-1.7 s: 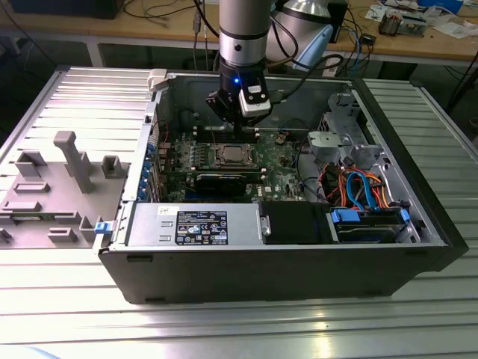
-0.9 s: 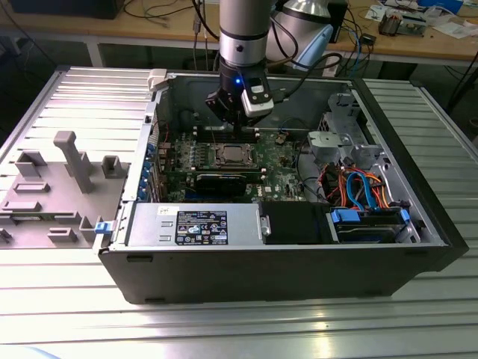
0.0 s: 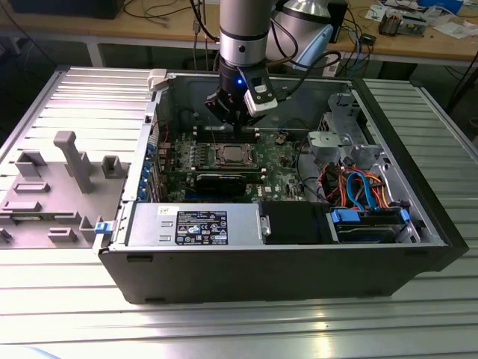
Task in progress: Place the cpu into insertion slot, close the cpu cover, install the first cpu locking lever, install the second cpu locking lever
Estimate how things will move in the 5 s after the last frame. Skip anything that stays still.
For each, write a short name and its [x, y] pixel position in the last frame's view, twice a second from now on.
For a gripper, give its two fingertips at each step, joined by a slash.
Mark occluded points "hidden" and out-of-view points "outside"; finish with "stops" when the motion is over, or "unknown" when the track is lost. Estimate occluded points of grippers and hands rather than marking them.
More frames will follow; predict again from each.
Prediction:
gripper: [237, 137]/[237, 137] [237, 137]/[237, 137] [236, 137]/[236, 137] [236, 137]/[236, 137] [233, 137]/[233, 137] [232, 137]/[232, 137] [229, 137]/[229, 137] [222, 136]/[222, 136] [214, 136]/[214, 136] [209, 136]/[209, 136] [209, 136]/[209, 136]

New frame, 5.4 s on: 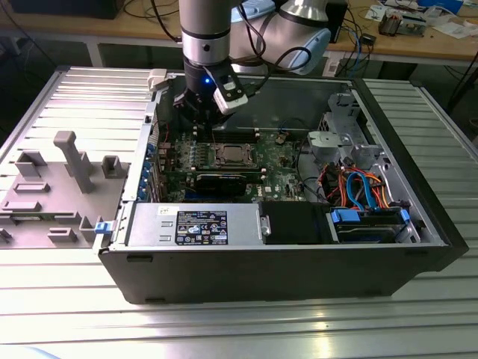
gripper: [208, 136]/[208, 136] [208, 136]/[208, 136] [208, 136]/[207, 136] [207, 135]/[206, 135] [206, 132]/[205, 132] [205, 130]/[204, 130] [205, 128]/[204, 128] [205, 127]/[205, 127] [207, 127]/[206, 127] stops

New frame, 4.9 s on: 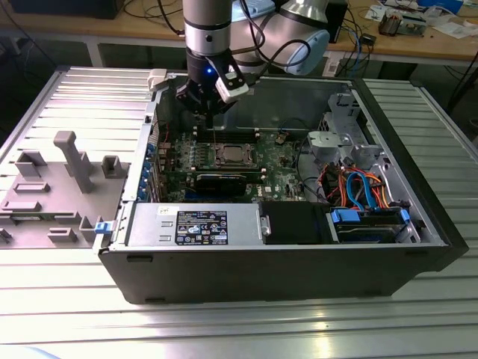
metal CPU locking lever: [214, 135] [215, 135] [217, 136] [223, 137] [229, 137] stops
gripper: [209, 127]/[209, 127] [209, 127]/[209, 127] [211, 127]/[211, 127] [214, 127]/[214, 127] [216, 127]/[216, 127] [217, 127]/[216, 127] [218, 128]/[218, 128] [222, 128]/[221, 128] [225, 129]/[225, 129] [228, 131]/[228, 131] [230, 132]/[229, 132]

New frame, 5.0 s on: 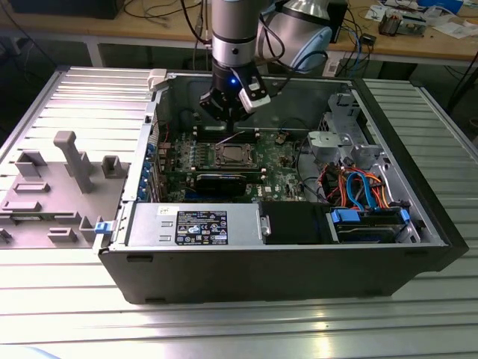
gripper: [230, 132]/[229, 132] [230, 133]/[230, 133] [232, 133]/[232, 133] [234, 133]/[234, 133] [237, 134]/[237, 134] [239, 136]/[239, 136] [239, 138]/[239, 138] stops

